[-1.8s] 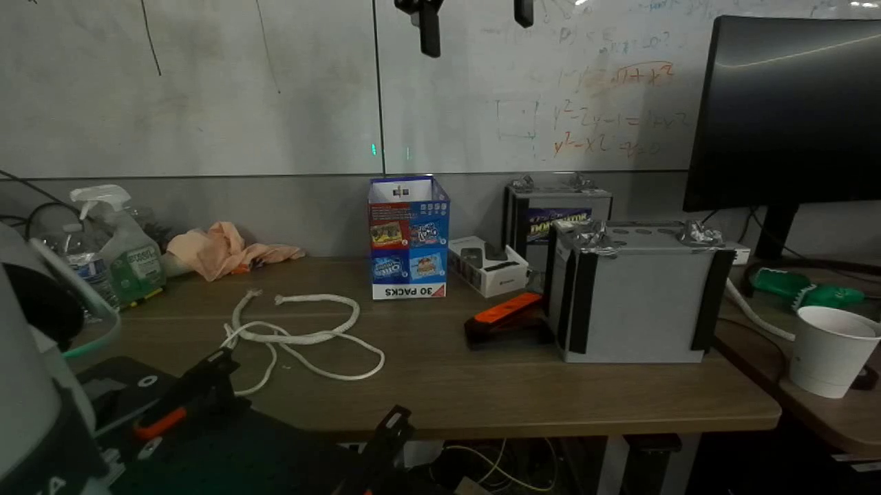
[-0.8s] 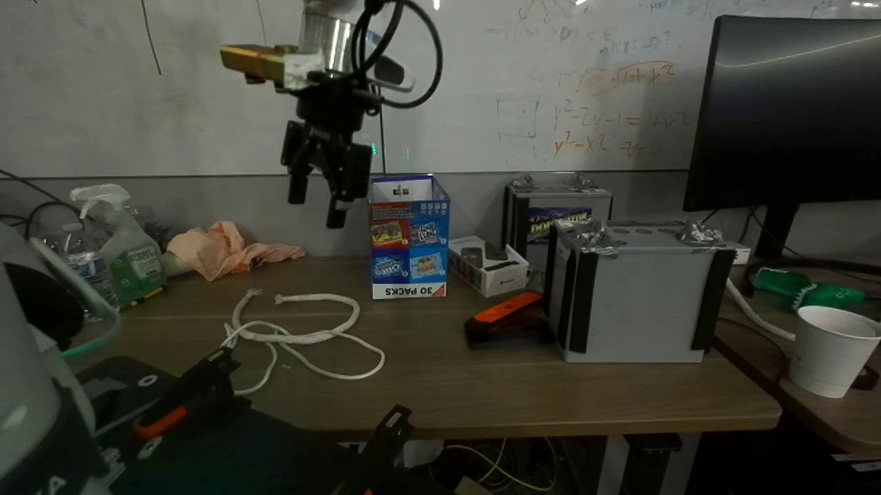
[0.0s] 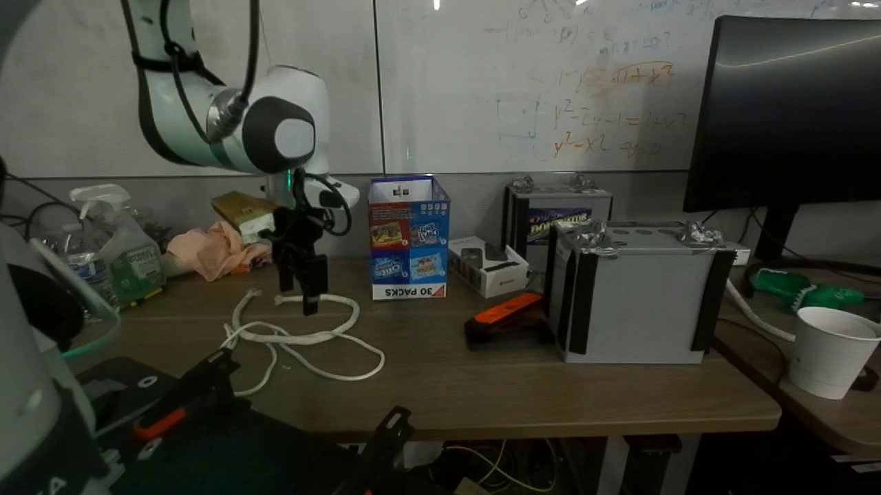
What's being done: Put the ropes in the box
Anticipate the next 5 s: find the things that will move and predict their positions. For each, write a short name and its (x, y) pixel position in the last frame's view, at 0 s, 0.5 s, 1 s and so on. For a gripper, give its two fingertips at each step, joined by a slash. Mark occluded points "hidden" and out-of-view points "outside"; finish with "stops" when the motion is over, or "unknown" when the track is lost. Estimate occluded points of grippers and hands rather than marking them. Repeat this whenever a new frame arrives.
thick white rope: (295, 319) (295, 319) (295, 319) (295, 319) (295, 319) (294, 318) (295, 316) (308, 305) (327, 222) (346, 138) (359, 55)
thin white rope: (300, 356) (300, 356) (300, 356) (300, 356) (300, 356) (299, 355) (300, 353) (312, 344) (324, 278) (336, 212) (346, 149)
gripper: (310, 312)/(287, 291) (303, 330)/(285, 309) (300, 346)/(284, 325) (309, 346)/(294, 324) (315, 347)/(300, 325) (317, 346)/(305, 328) (316, 340)/(312, 334) (344, 318)/(342, 315) (362, 225)/(360, 223) (365, 116)/(364, 113) outside

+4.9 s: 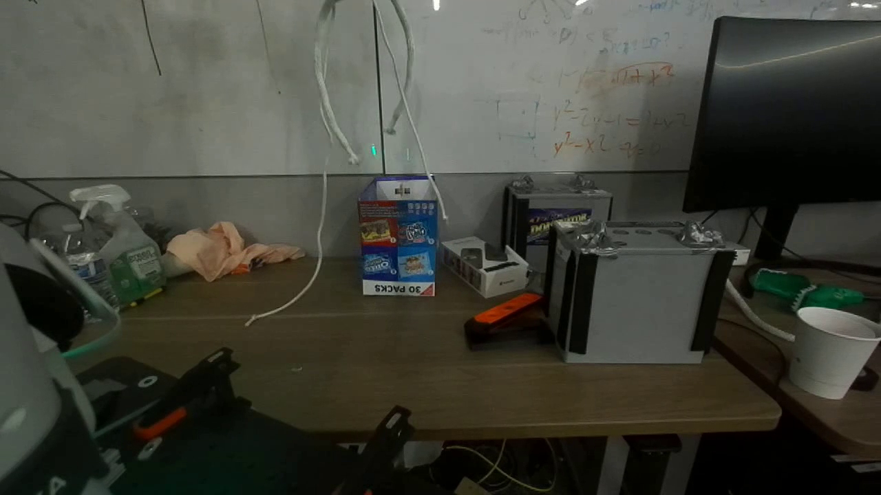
thick white rope: (362, 66) (358, 22) (380, 29) (382, 46) (365, 56) (347, 47) (343, 54) (347, 68) (379, 89) (393, 115) (390, 150)
thin white rope: (347, 155) (337, 125) (365, 122) (382, 128) (372, 133) (347, 131) (342, 135) (348, 142) (364, 155) (369, 169) (368, 191)
gripper: outside outside outside outside outside outside outside outside (372, 30)/(371, 29) (384, 52)/(383, 51) (381, 88)/(380, 88)

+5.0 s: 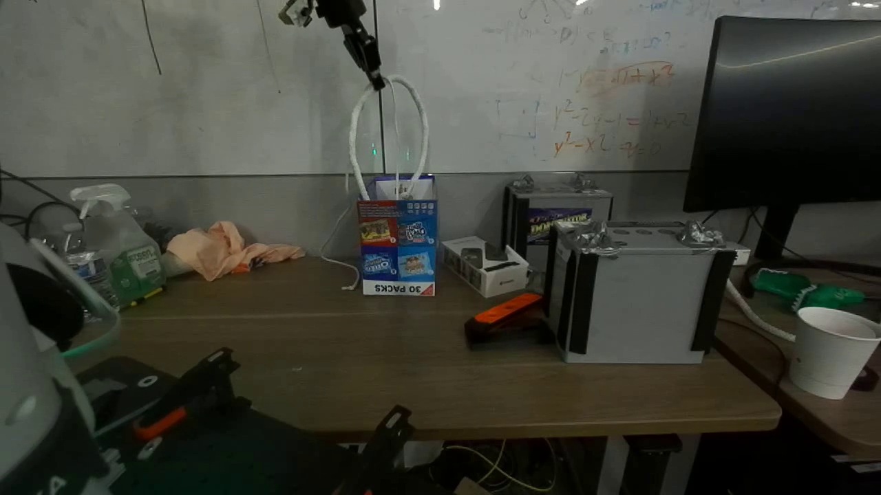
thick white rope: (390, 150) (394, 180) (395, 194) hidden hidden hidden hidden hidden hidden hidden hidden
thin white rope: (368, 191) (368, 208) (366, 220) (358, 247) stops
gripper: (381, 88)/(380, 88) (392, 116)/(389, 116) (394, 129)/(389, 128) (399, 128)/(380, 129) (359, 162)/(338, 156) (312, 192)/(296, 179) (350, 203)/(343, 184) (345, 212)/(340, 197) (311, 217)/(309, 205) (318, 236)/(319, 223) (319, 262)/(322, 247)

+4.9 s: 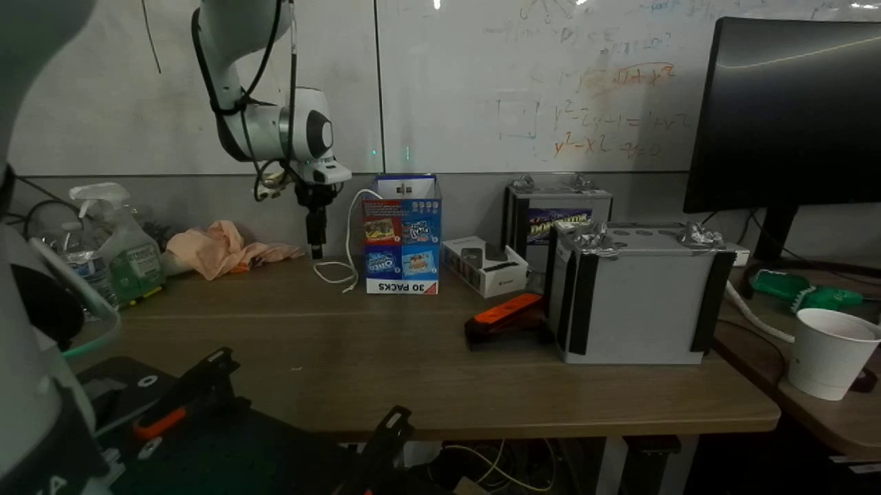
thin white rope: (359, 246) (359, 246) (362, 246) (363, 246) (363, 246) (365, 245) (366, 244) (364, 237) (375, 194) (391, 136) (394, 107)
gripper: (319, 259)/(322, 245) (319, 274)/(322, 259) (332, 281)/(336, 266) (337, 288)/(341, 272) (338, 289)/(342, 275) (341, 283)/(343, 278) (343, 273)/(343, 272) (345, 207)/(344, 206) (359, 120)/(359, 120) (378, 17)/(378, 16) outside

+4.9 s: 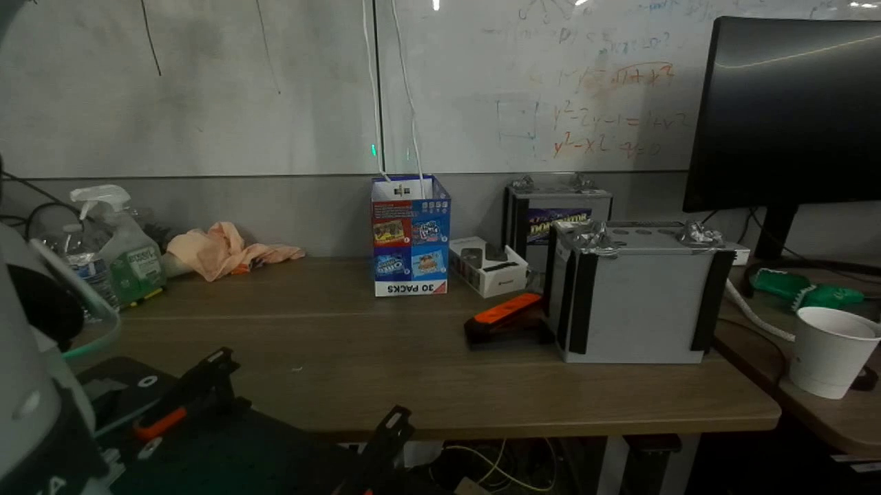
thin white rope: (398, 107) (386, 107) (388, 106) (393, 103) (398, 100) (402, 103) (395, 150) (392, 183) (391, 198) stops
gripper: outside outside outside outside outside outside (384, 15)/(384, 14) (368, 23)/(365, 17) (375, 30)/(364, 31) (358, 90)/(333, 88) (328, 173)/(295, 172)

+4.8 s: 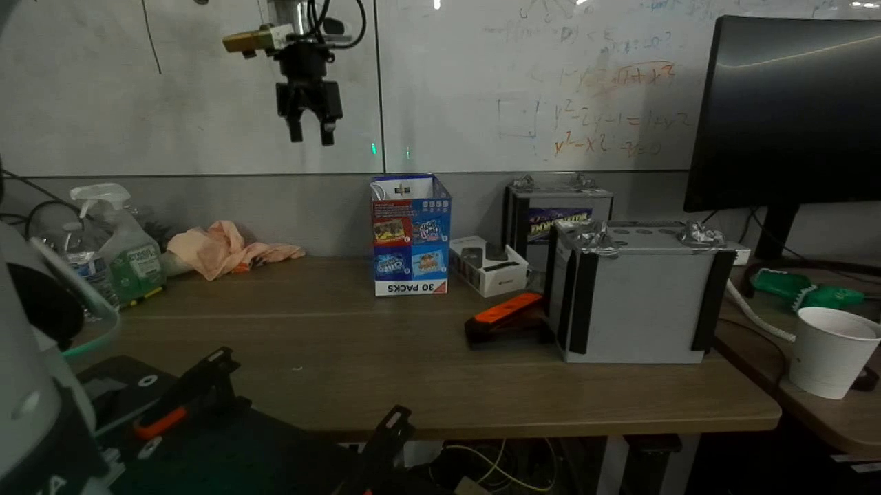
gripper: (329, 146)/(299, 144) (349, 186)/(314, 187) (374, 180)/(340, 187) (390, 182)/(357, 191) (399, 179)/(368, 191) (403, 173)/(375, 187) (401, 174)/(372, 188) (371, 154)/(337, 158) (379, 92)/(340, 101) (407, 54)/(351, 62) (399, 17)/(322, 24)

